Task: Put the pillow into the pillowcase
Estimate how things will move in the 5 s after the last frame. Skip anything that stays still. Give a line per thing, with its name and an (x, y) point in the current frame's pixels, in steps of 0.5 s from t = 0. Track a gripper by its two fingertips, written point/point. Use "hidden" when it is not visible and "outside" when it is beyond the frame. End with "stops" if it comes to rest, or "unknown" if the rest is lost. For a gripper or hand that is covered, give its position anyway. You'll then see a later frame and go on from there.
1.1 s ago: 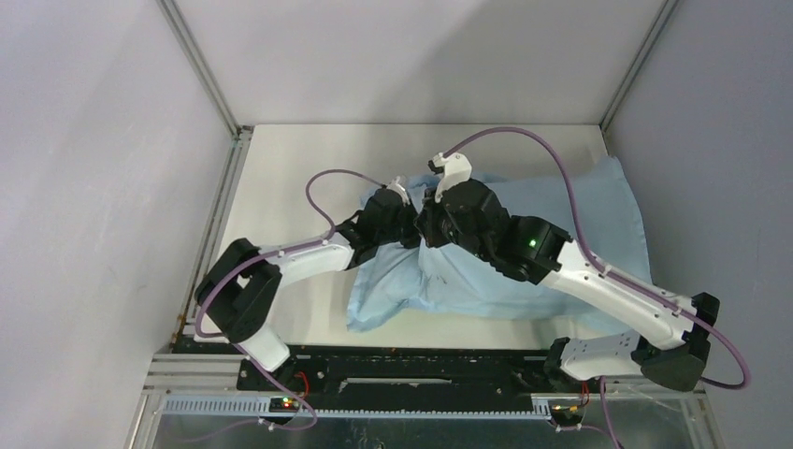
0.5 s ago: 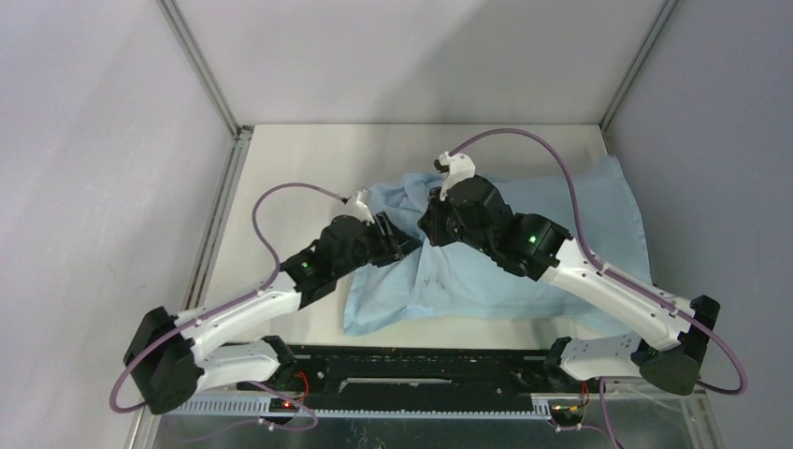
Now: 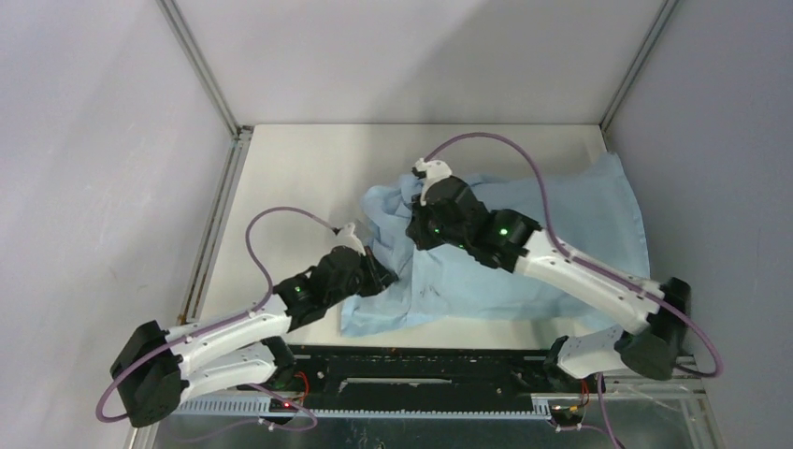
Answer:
light blue pillowcase with pillow: (506, 251) (503, 252) (498, 253) (500, 253) (435, 216) (428, 206) (423, 208) (412, 213) (406, 216) stops
robot's left gripper: (396, 276)/(396, 276) (380, 306)/(381, 306) (364, 198)/(385, 194) (417, 210)/(417, 210) (395, 234)/(396, 233) (355, 235)/(372, 229) (362, 243)/(362, 243) (318, 249)/(318, 249) (310, 262)/(310, 262) (305, 258)/(310, 254) (297, 209)/(331, 198)
robot's right gripper: (408, 232)/(408, 232) (397, 247)/(397, 247) (430, 234)/(462, 225) (501, 264)/(535, 277) (461, 167)/(493, 175) (491, 191)/(523, 201) (488, 228)/(517, 240) (478, 248)/(504, 257) (465, 266)/(484, 275) (466, 263)/(486, 272) (473, 229)/(504, 236)

